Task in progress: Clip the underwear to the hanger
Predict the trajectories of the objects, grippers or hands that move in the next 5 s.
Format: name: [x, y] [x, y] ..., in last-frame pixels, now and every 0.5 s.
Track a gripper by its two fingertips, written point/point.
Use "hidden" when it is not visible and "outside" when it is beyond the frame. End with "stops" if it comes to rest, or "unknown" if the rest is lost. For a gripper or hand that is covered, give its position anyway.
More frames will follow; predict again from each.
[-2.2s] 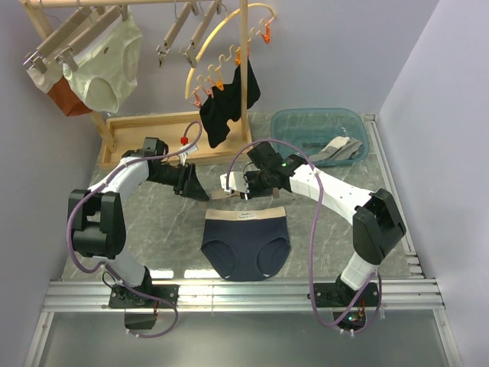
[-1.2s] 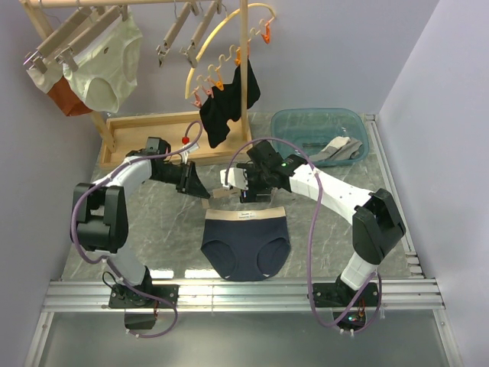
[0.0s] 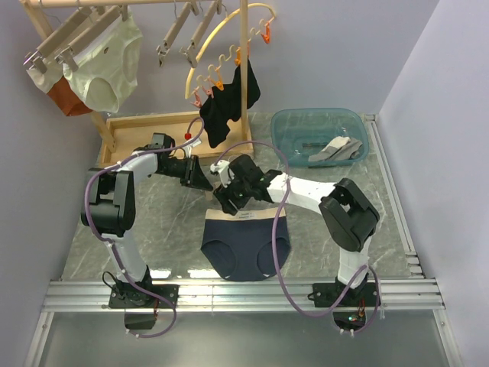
beige wooden clip hanger: [241, 186] [239, 183] [239, 183] [241, 184] [241, 186] [241, 190] [242, 193] [242, 195] [243, 198] stops
robot's left gripper: [212, 188]/[213, 188] [212, 188]/[213, 188] [212, 188]/[213, 188] [212, 191]/[213, 191] [212, 194]/[213, 194] [212, 197]/[213, 197] [212, 199]/[213, 199] [212, 202]/[213, 202] [213, 204]/[214, 204] [214, 202]/[215, 202] [215, 206]/[215, 206]
robot's right gripper: [223, 212]/[233, 200] [220, 222]/[229, 209] [221, 218]/[221, 218] [226, 223]/[226, 223] [222, 223]/[222, 223] [220, 221]/[220, 221] [219, 222]/[219, 222] stops

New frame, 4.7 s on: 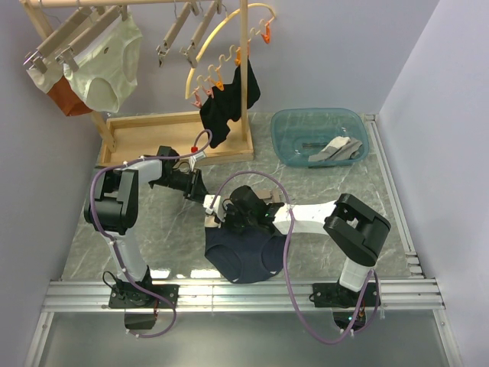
beige wooden clip hanger: [244, 199] [244, 203] [244, 204] [242, 206] stops
robot's left gripper: [214, 203]/[215, 203] [215, 208]/[215, 208] [215, 209]/[215, 209] [214, 210]/[215, 210] [213, 208]/[215, 209] [207, 199]/[214, 202] [200, 187]/[209, 191] [219, 190]/[226, 199] [228, 187]/[235, 199] [227, 187]/[235, 199] [228, 182]/[237, 194]
robot's right gripper: [220, 226]/[220, 226] [220, 226]/[220, 226] [220, 224]/[220, 224] [219, 222]/[219, 222] [219, 222]/[219, 222] [217, 223]/[218, 221] [219, 219]/[224, 207] [279, 188]/[284, 186] [286, 197]/[291, 200] [281, 198]/[285, 201] [280, 199]/[282, 201]

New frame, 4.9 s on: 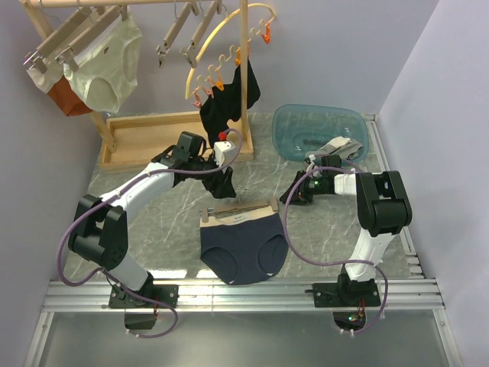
beige wooden clip hanger: [239, 208] [238, 208] [233, 209] [229, 209] [227, 210] [226, 211] [225, 216] [225, 219] [224, 219] [224, 219] [220, 217]
robot's left gripper: [228, 183]/[236, 195] [228, 181]/[237, 192] [224, 178]/[232, 186] [238, 176]/[244, 183] [250, 187]/[253, 191] [259, 195]/[261, 199] [260, 198]/[260, 198] [258, 201]/[258, 201] [257, 201]/[257, 201] [257, 202]/[257, 202] [253, 198]/[253, 198]
robot's right gripper: [280, 199]/[282, 201] [279, 200]/[280, 200] [274, 196]/[274, 196] [268, 192]/[268, 192] [267, 192]/[267, 192] [266, 193]/[266, 193] [266, 194]/[266, 194] [272, 190]/[275, 189] [261, 207]/[267, 207] [253, 206]/[258, 206] [256, 207]/[256, 207]

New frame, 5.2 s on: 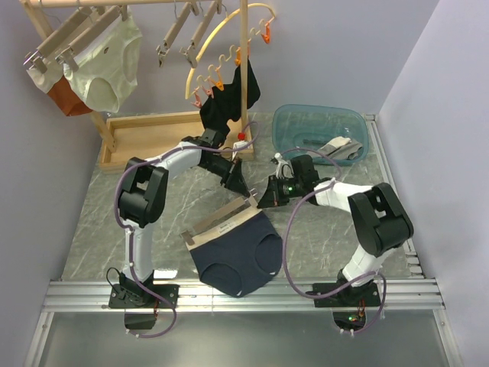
beige wooden clip hanger: [218, 216] [218, 216] [217, 217] [217, 217] [219, 219] [221, 217] [226, 220] [227, 221] [227, 221] [227, 221] [223, 215]
robot's left gripper: [250, 195]/[250, 195] [248, 194]/[248, 194] [248, 195]/[248, 195] [248, 197]/[248, 197] [250, 200]/[250, 200] [247, 193]/[249, 197] [219, 153]/[227, 167] [197, 169]/[209, 178] [186, 170]/[198, 177] [181, 171]/[194, 176] [174, 173]/[187, 175]
robot's right gripper: [257, 206]/[257, 206] [259, 206]/[259, 206] [259, 205]/[259, 205] [259, 204]/[259, 204] [258, 202]/[258, 202] [259, 200]/[259, 200] [265, 209]/[268, 208] [254, 197]/[266, 184] [237, 222]/[240, 208] [239, 224]/[239, 211] [236, 222]/[236, 215]

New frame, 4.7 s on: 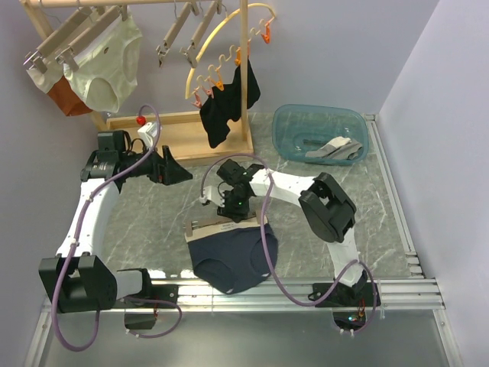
navy underwear with beige waistband: [232, 252] [229, 244] [227, 237] [223, 229] [218, 225] [193, 203] [154, 159] [135, 104] [140, 65] [142, 55] [144, 51]
beige wooden clip hanger: [225, 220] [222, 211] [220, 203] [216, 198] [212, 195] [187, 178] [147, 139] [124, 85] [124, 48] [126, 41] [128, 37]
robot's left gripper: [179, 171]/[192, 175] [172, 173]/[186, 176] [176, 178]/[185, 186] [194, 195]/[199, 203] [197, 203]/[198, 205] [178, 191]/[179, 192] [130, 155]/[132, 155] [121, 98]/[123, 98] [119, 61]/[121, 61] [123, 59]/[125, 59] [123, 55]/[125, 55]
robot's right gripper: [236, 223]/[236, 215] [237, 216]/[236, 208] [234, 204]/[233, 195] [230, 194]/[228, 186] [229, 193]/[228, 185] [238, 193]/[237, 166] [259, 175]/[267, 147] [262, 176]/[272, 148] [262, 177]/[272, 149] stops

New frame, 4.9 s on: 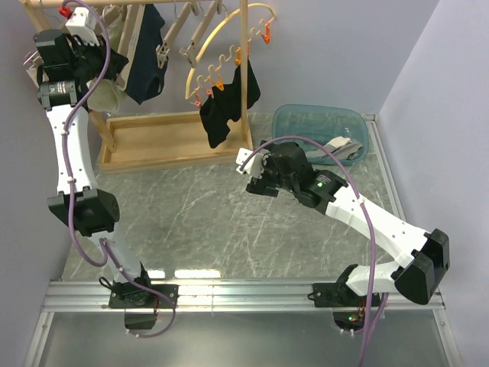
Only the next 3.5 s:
navy underwear with beige waistband: [144, 52] [145, 48] [146, 43] [142, 49] [128, 68] [129, 70] [127, 65] [125, 67]
beige wooden clip hanger: [128, 38] [126, 34] [123, 30] [120, 30] [115, 35] stops
robot's left gripper: [125, 58]/[127, 58] [121, 46]/[122, 47] [122, 42]/[124, 42] [120, 48]/[131, 48] [101, 47]/[126, 48] [89, 78]/[124, 82] [149, 172]/[172, 174] [178, 184]/[200, 191]
robot's right gripper: [262, 179]/[271, 152] [262, 180]/[271, 153] [262, 180]/[271, 154] [262, 182]/[272, 156] [264, 184]/[276, 157] [279, 172]/[299, 150] [293, 187]/[315, 173] [294, 202]/[315, 190]

